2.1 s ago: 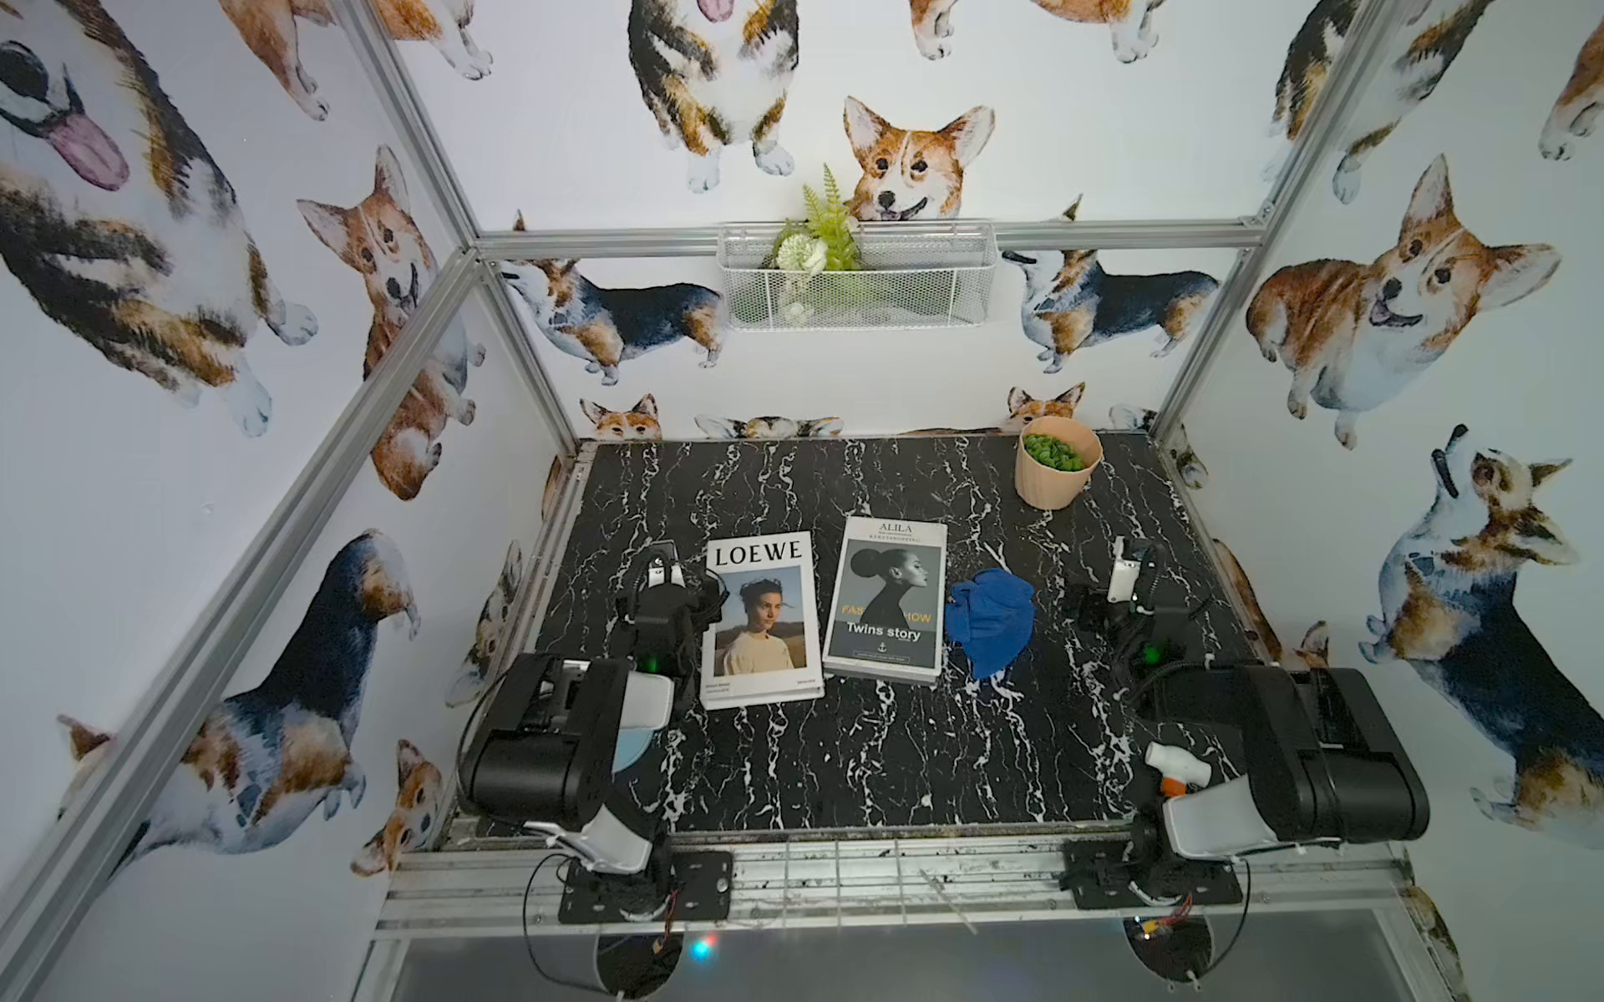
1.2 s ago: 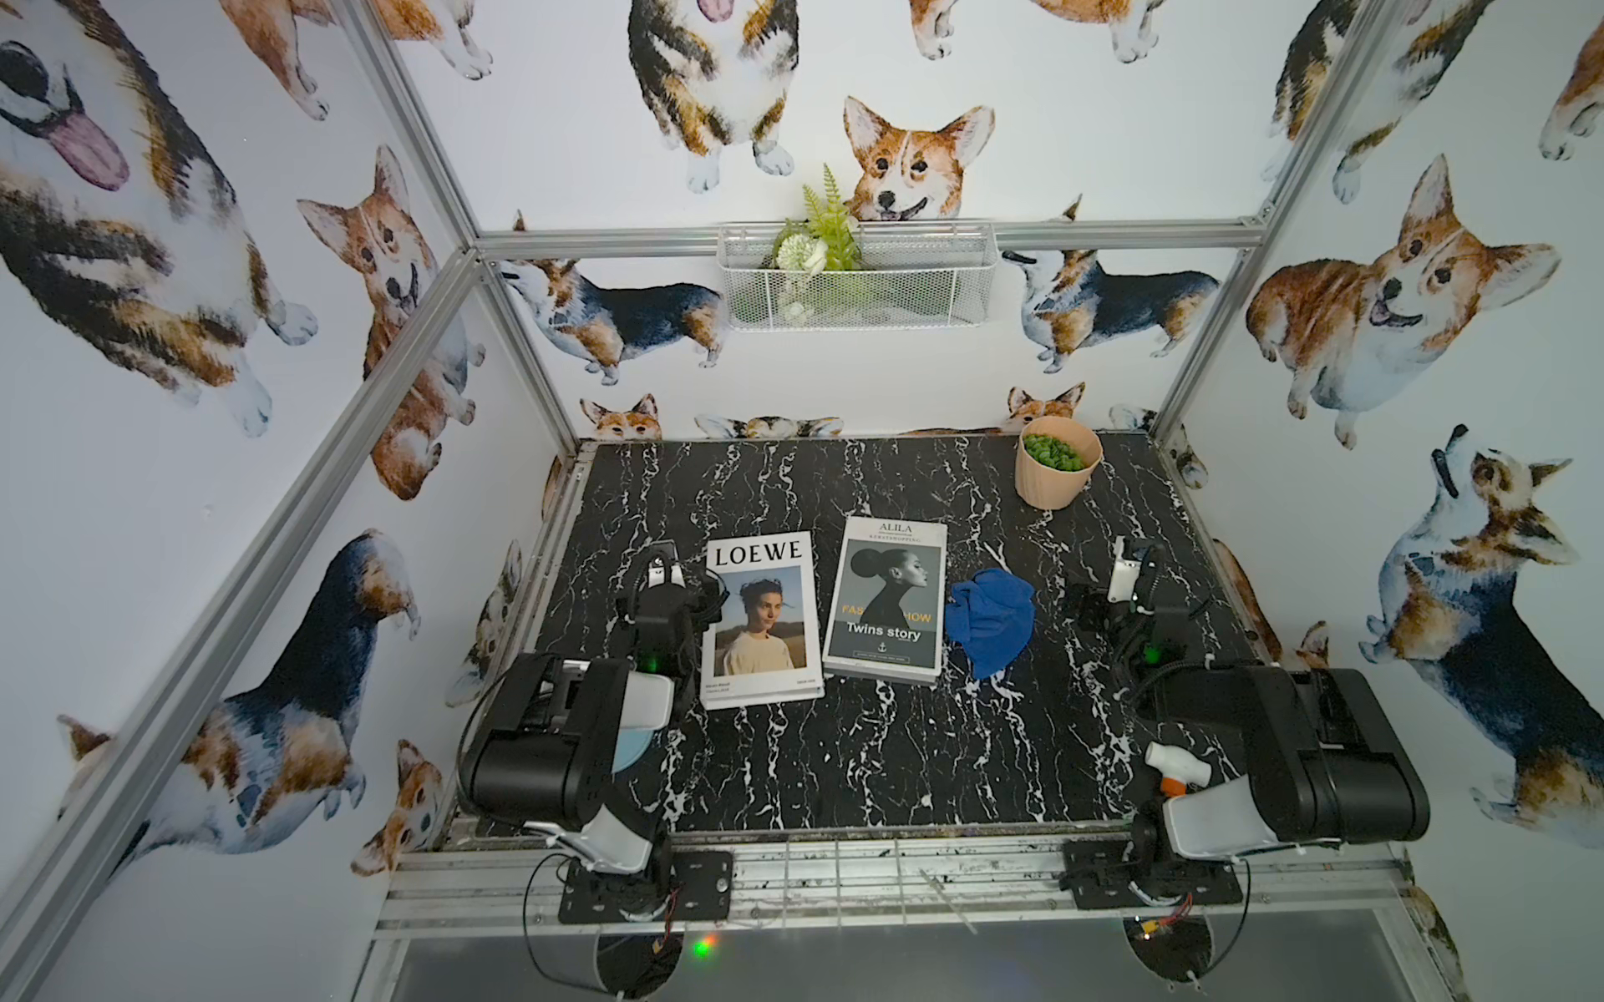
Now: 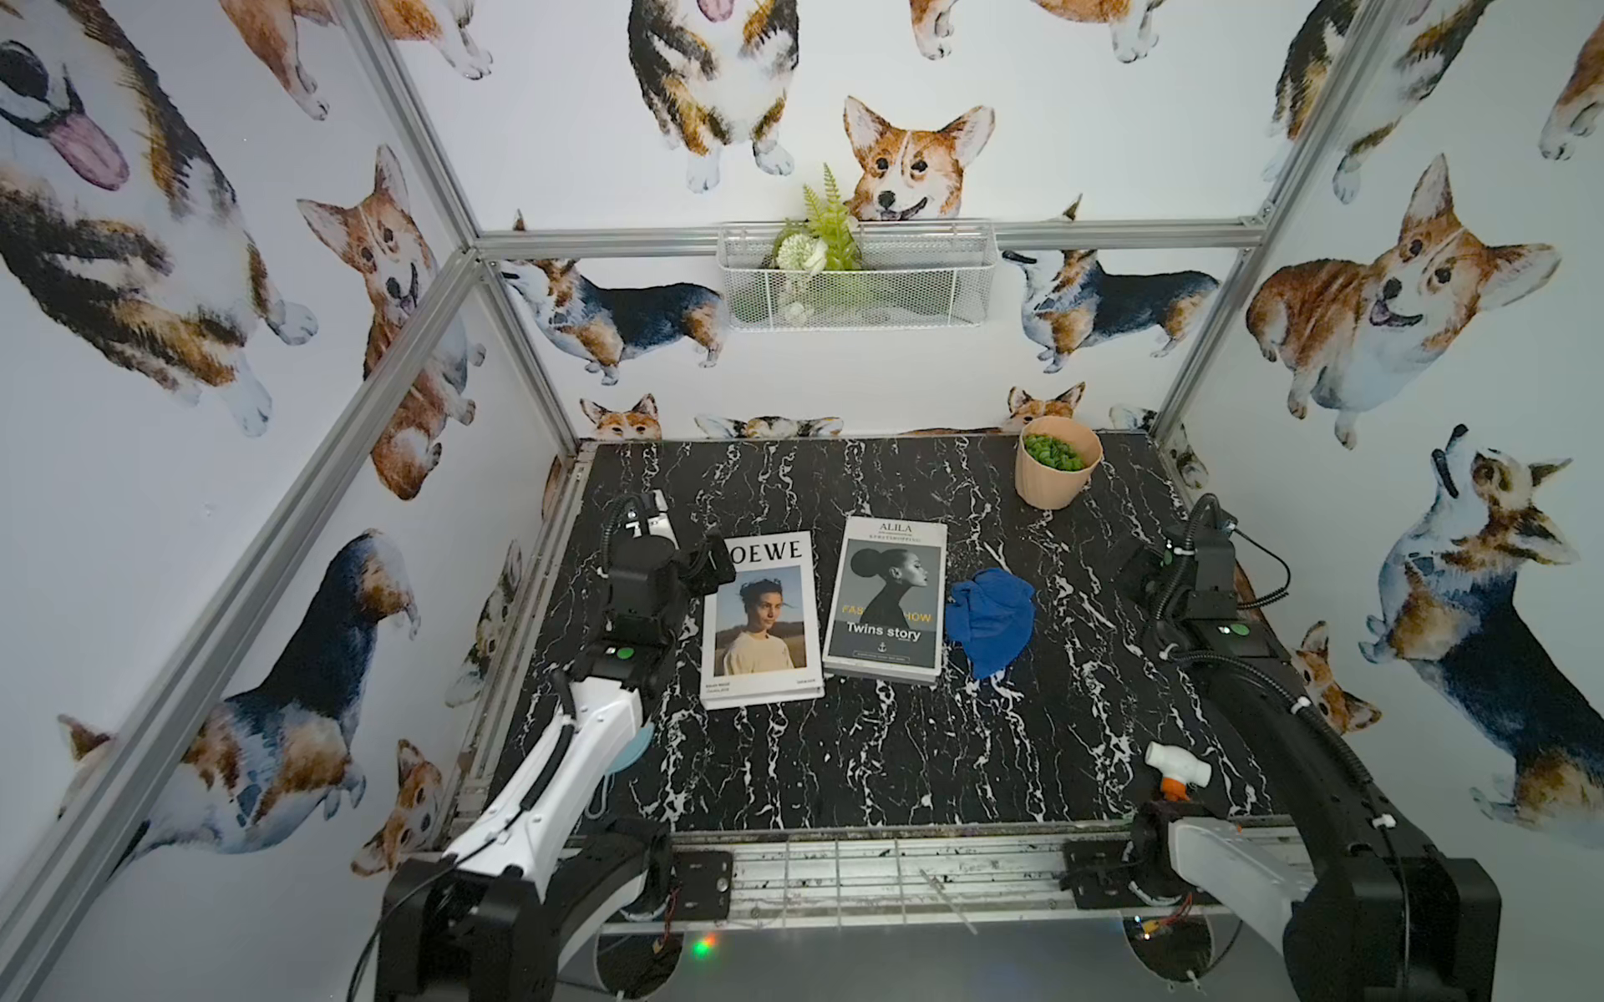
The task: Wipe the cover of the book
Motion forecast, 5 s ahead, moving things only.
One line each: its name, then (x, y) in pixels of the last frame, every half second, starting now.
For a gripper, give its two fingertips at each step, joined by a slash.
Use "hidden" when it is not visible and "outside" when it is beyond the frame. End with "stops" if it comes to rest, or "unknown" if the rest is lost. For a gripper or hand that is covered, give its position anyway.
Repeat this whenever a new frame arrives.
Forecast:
blue cloth: (990, 621) (990, 621) (990, 621) (958, 610) (879, 583) (800, 555) (773, 571) (770, 560) (791, 552) (816, 536) (805, 500)
white LOEWE book: (759, 616) (759, 616) (759, 616) (763, 615) (771, 612) (779, 609) (779, 609) (783, 599) (792, 585) stops
left gripper: (629, 509)/(662, 504) (637, 579)/(667, 579) (655, 590)/(685, 590) (672, 595)/(700, 596) (684, 586)/(708, 589) (696, 577)/(716, 582) (697, 576)/(717, 581) (700, 570)/(720, 575) (702, 565)/(722, 570) (702, 556)/(722, 561) (702, 534)/(722, 539)
right gripper: (1178, 511)/(1211, 514) (1088, 544)/(1120, 534) (998, 565)/(1019, 545) (950, 575)/(967, 561) (870, 540)/(883, 530) (790, 506)/(800, 498) (763, 541)/(771, 531) (770, 533)/(778, 523) (796, 523)/(804, 513) (823, 501)/(831, 491) (810, 463)/(820, 455)

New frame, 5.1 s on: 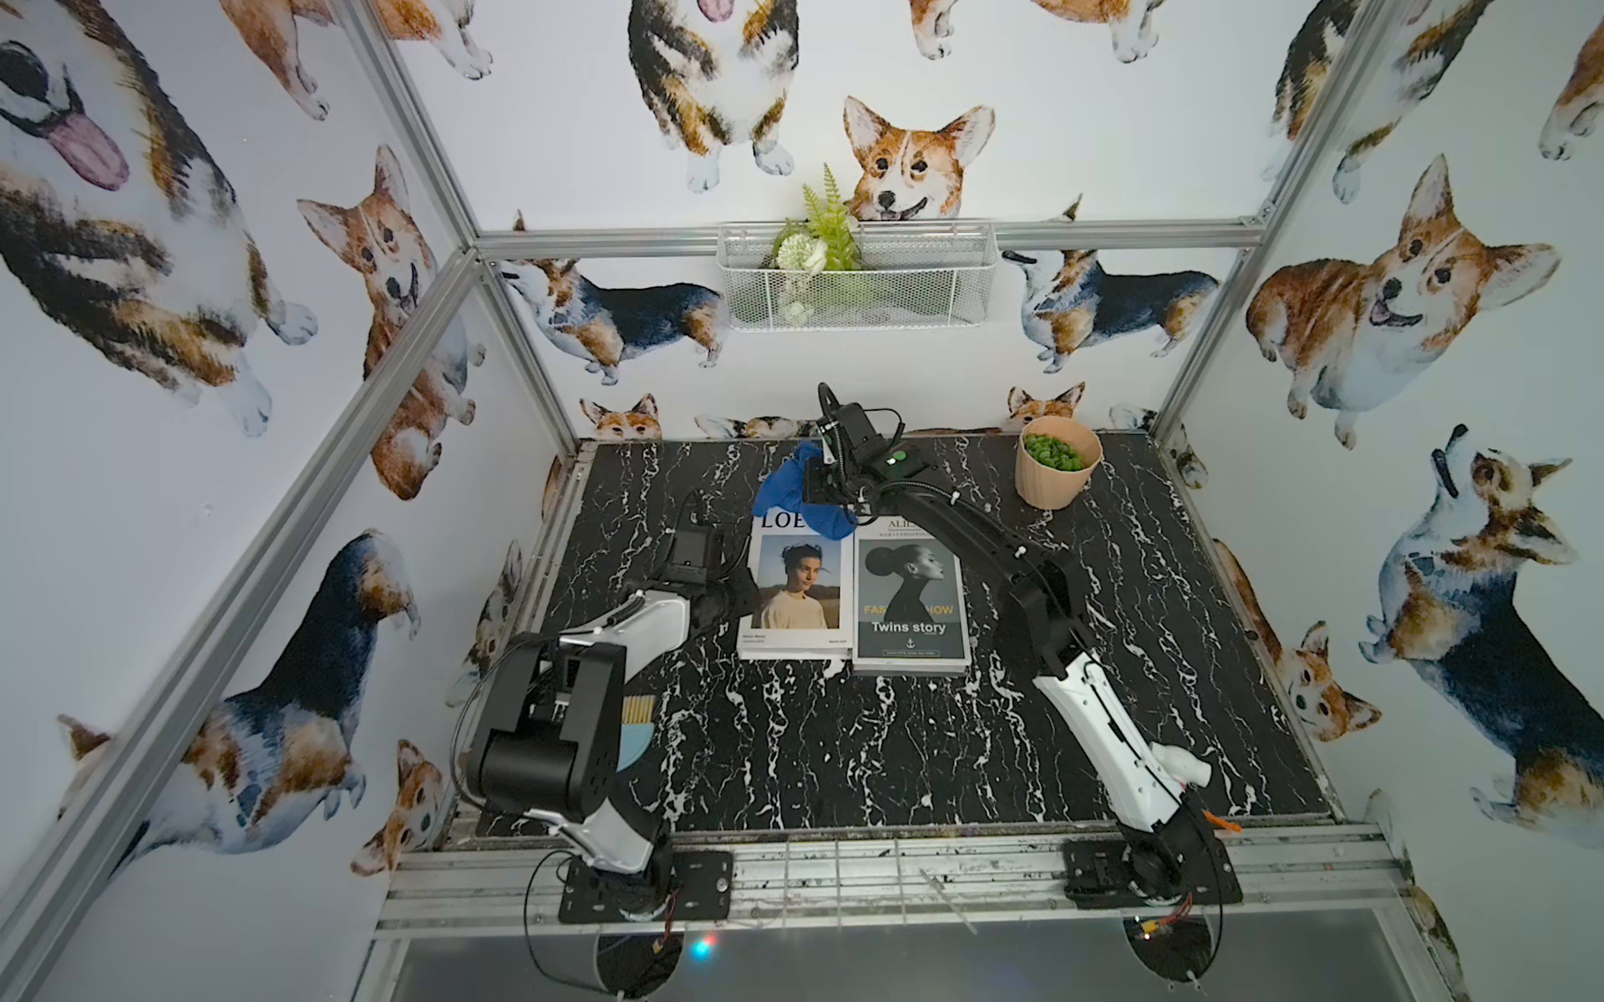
blue cloth: (802, 491) (825, 496) (825, 508) (829, 525) (825, 555) (814, 566) (803, 563) (798, 547) (790, 534) (810, 535) (804, 556)
right gripper: (807, 453)/(817, 446) (817, 441)/(827, 433) (830, 462)/(840, 455) (822, 476)/(832, 468) (811, 518)/(821, 509) (801, 538)/(811, 527) (789, 535)/(799, 525) (791, 517)/(801, 507) (787, 506)/(797, 496) (810, 504)/(820, 494) (803, 526)/(813, 516)

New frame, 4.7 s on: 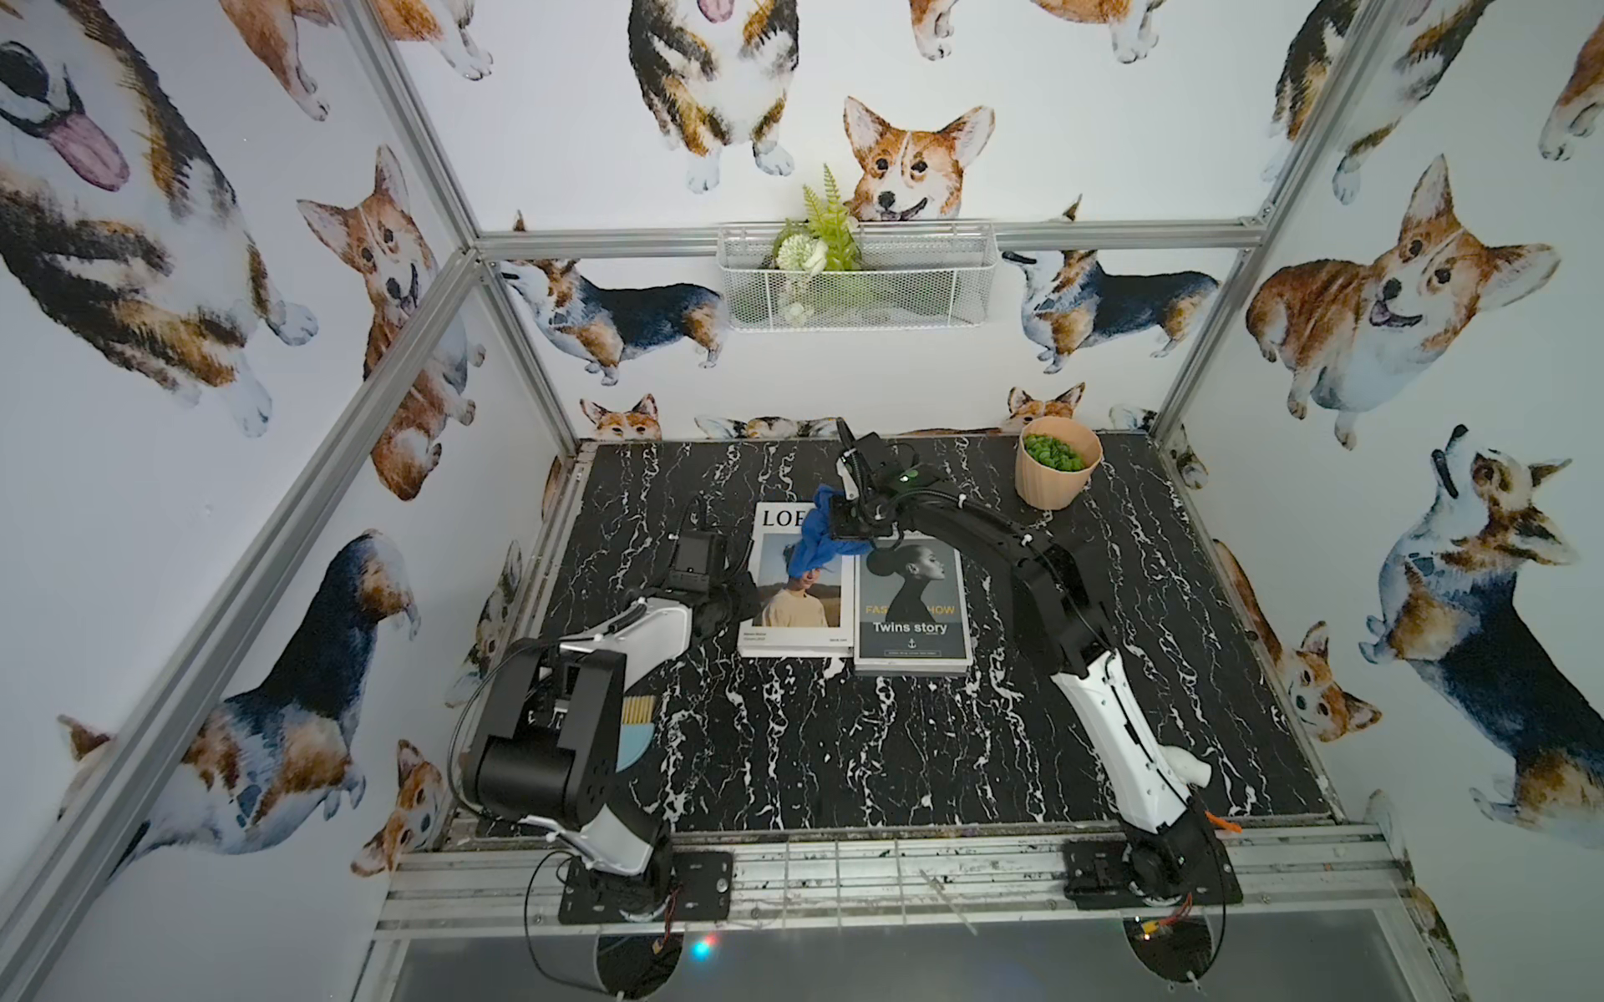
blue cloth: (822, 536) (793, 569) (823, 588) (794, 613) (823, 605) (782, 581) (819, 551) (782, 531) (808, 519) (812, 568) (775, 602)
right gripper: (825, 504)/(835, 493) (789, 541)/(799, 531) (822, 557)/(832, 547) (788, 579)/(798, 569) (821, 572)/(831, 562) (779, 554)/(789, 544) (822, 521)/(832, 511) (785, 501)/(794, 491) (822, 492)/(832, 482) (829, 540)/(839, 530) (790, 569)/(800, 559)

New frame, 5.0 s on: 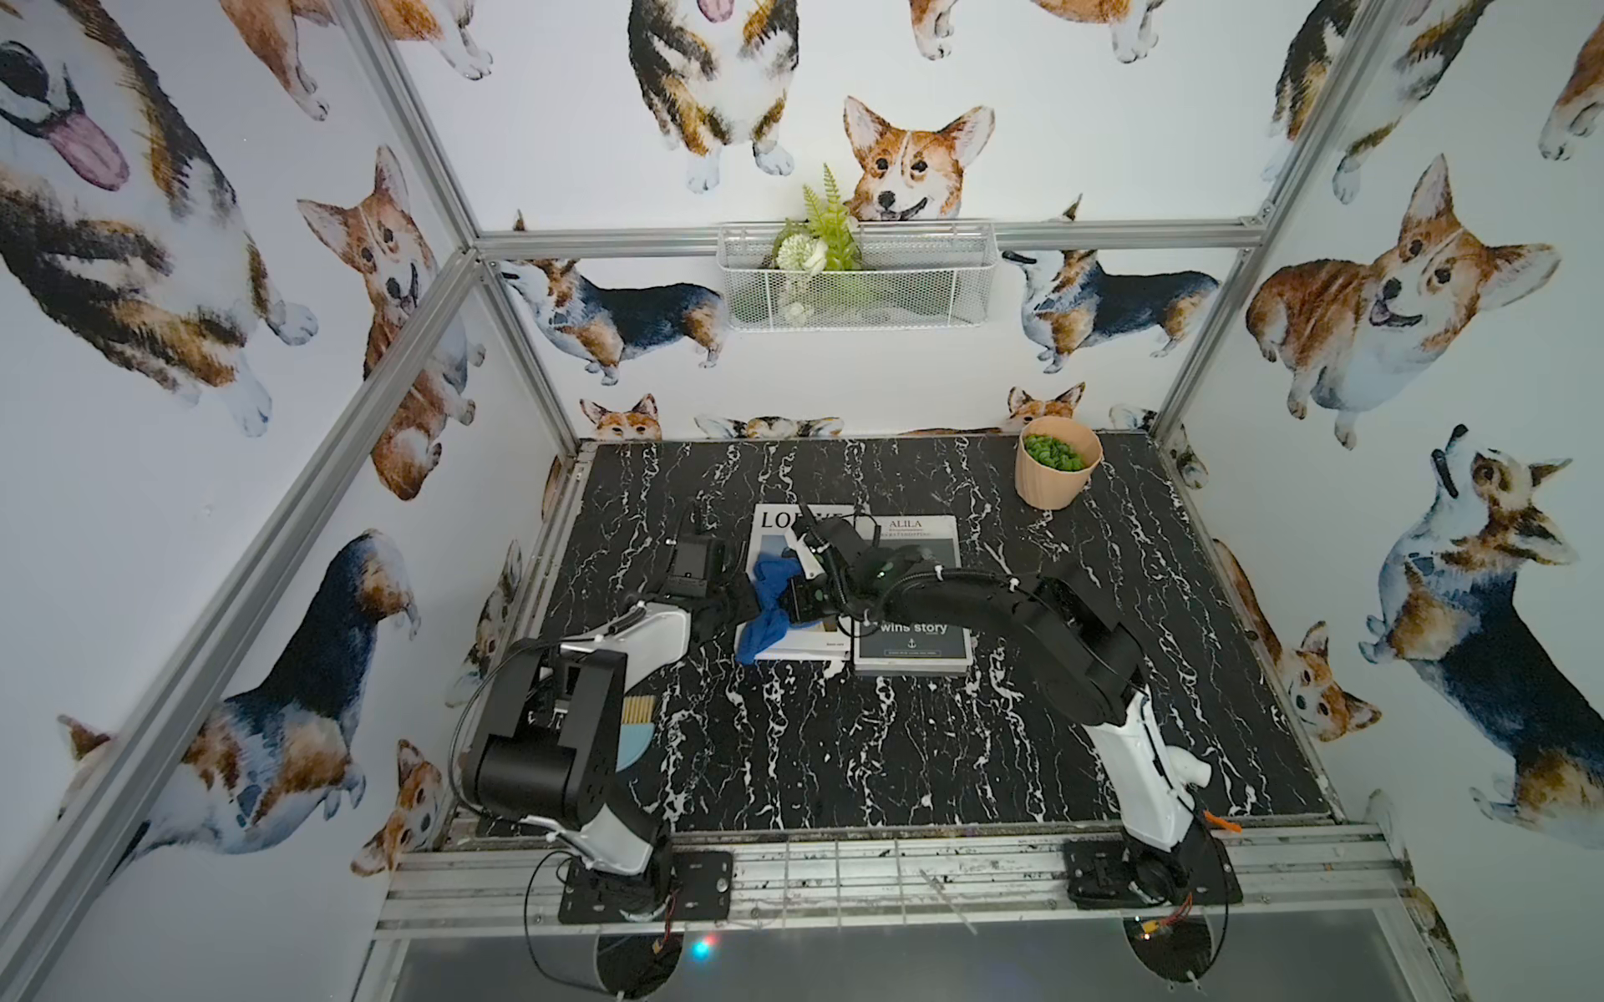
blue cloth: (772, 604) (793, 604) (798, 615) (809, 590) (812, 534) (803, 562) (781, 579) (787, 569) (788, 564) (838, 566) (918, 581)
left gripper: (704, 544)/(724, 549) (704, 543)/(724, 548) (705, 541)/(725, 546) (708, 539)/(728, 544) (707, 542)/(727, 547) (707, 544)/(727, 549) (698, 545)/(718, 550) (693, 545)/(713, 550) (695, 544)/(715, 549) (706, 543)/(726, 548) (774, 502)/(792, 507)
right gripper: (787, 571)/(797, 561) (810, 571)/(820, 561) (814, 583)/(824, 573) (826, 560)/(836, 550) (826, 506)/(836, 496) (821, 538)/(831, 528) (793, 553)/(803, 543) (797, 541)/(807, 531) (799, 532)/(809, 522) (853, 537)/(863, 527) (935, 548)/(945, 538)

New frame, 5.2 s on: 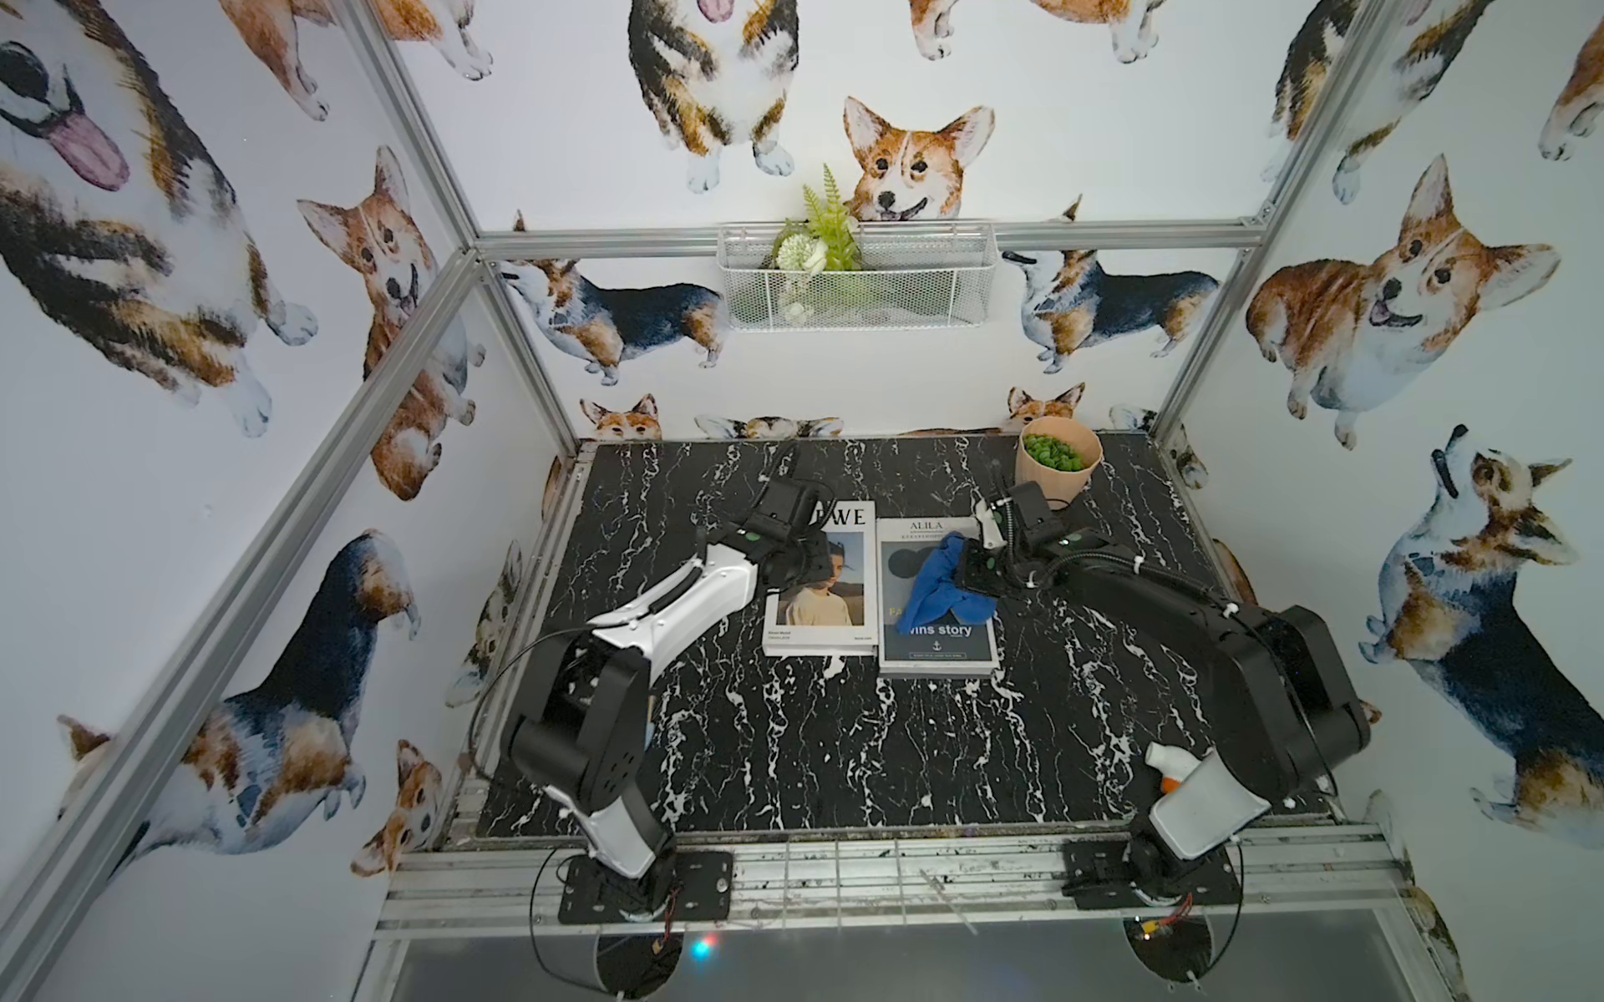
blue cloth: (945, 586) (998, 603) (1012, 611) (1007, 602) (1005, 585) (997, 579) (985, 580) (937, 589) (960, 571) (929, 590) (962, 597)
white LOEWE book: (822, 576) (822, 576) (825, 576) (797, 583) (753, 592) (739, 596) stops
left gripper: (797, 488)/(815, 493) (887, 485)/(904, 493) (897, 493)/(912, 501) (859, 501)/(874, 509) (826, 503)/(841, 510) (865, 514)/(880, 522) (876, 539)/(891, 546) (870, 551)/(885, 559) stops
right gripper: (962, 551)/(972, 541) (1023, 565)/(1033, 555) (1040, 571)/(1050, 561) (1034, 562)/(1044, 552) (1028, 544)/(1038, 534) (1017, 536)/(1027, 526) (995, 537)/(1005, 527) (905, 556)/(915, 546) (955, 544)/(965, 534) (901, 565)/(911, 555) (957, 570)/(967, 560)

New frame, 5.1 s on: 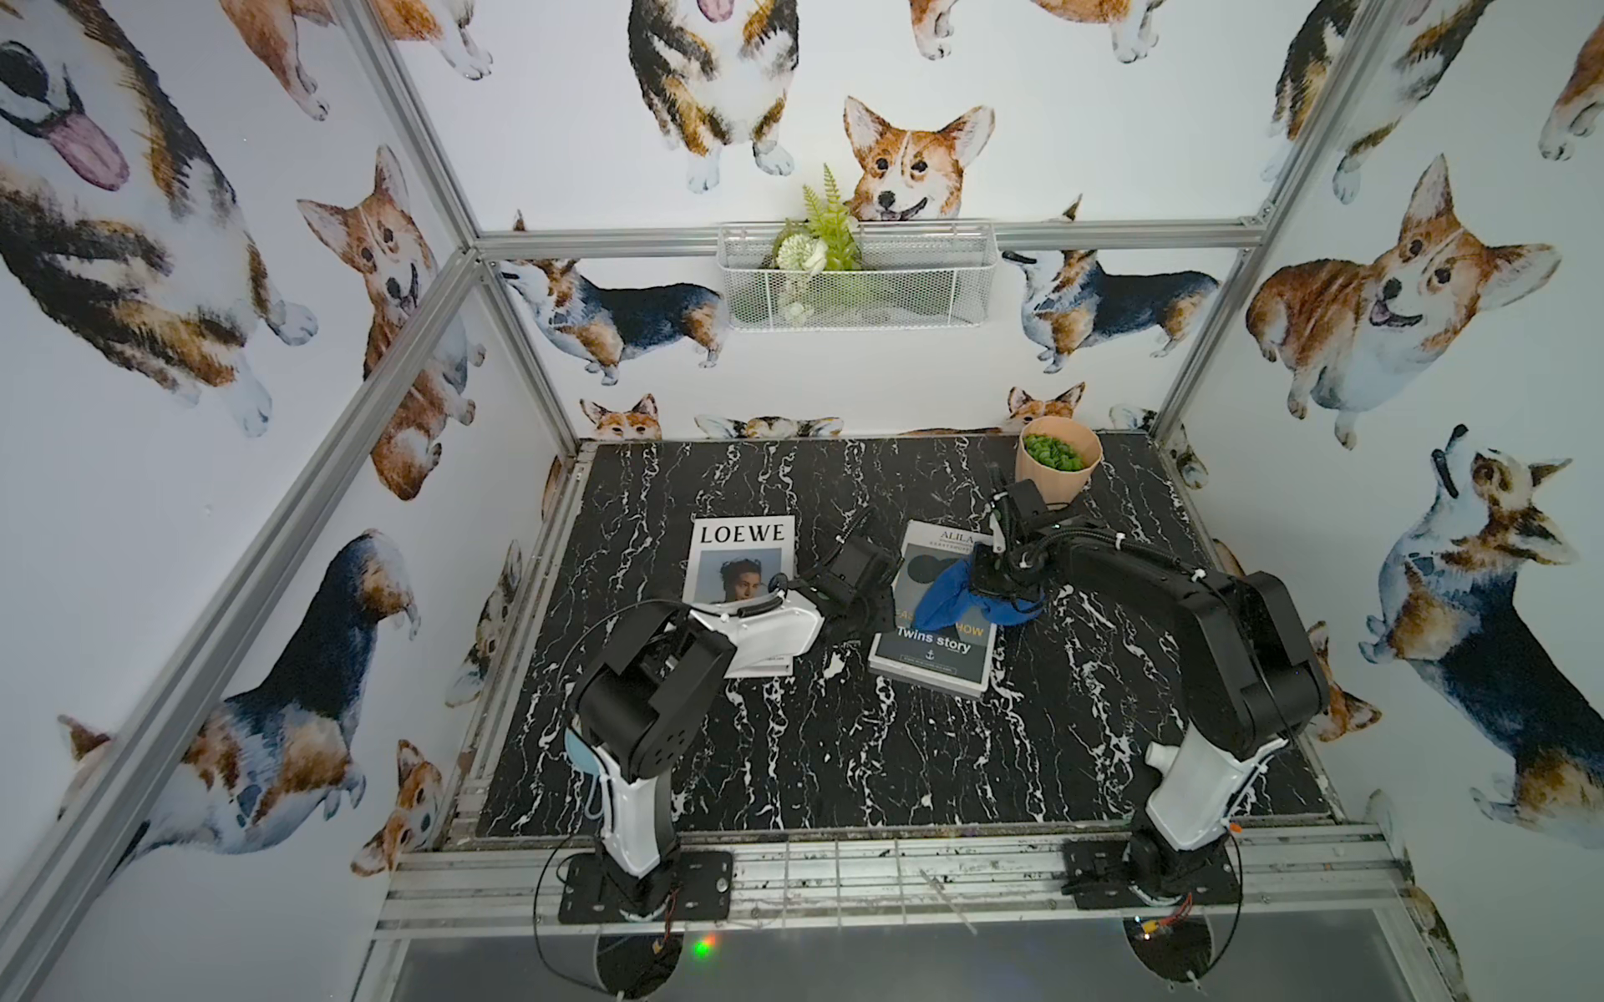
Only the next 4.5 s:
blue cloth: (970, 599) (953, 585) (914, 567) (915, 561) (965, 595) (966, 620) (924, 588) (932, 605) (919, 621) (907, 636)
grey Twins story book: (945, 606) (932, 600) (924, 598) (936, 611) (945, 635) (927, 638) (901, 621) stops
left gripper: (867, 554)/(882, 561) (854, 576)/(869, 583) (853, 584)/(868, 591) (855, 583)/(870, 590) (852, 589)/(867, 597) (843, 599)/(858, 609) stops
right gripper: (970, 571)/(980, 561) (940, 560)/(950, 550) (898, 542)/(908, 532) (902, 535)/(913, 525) (972, 559)/(982, 549) (986, 576)/(996, 566) (940, 554)/(950, 544) (929, 572)/(939, 562) (905, 587)/(916, 577) (882, 601)/(892, 591)

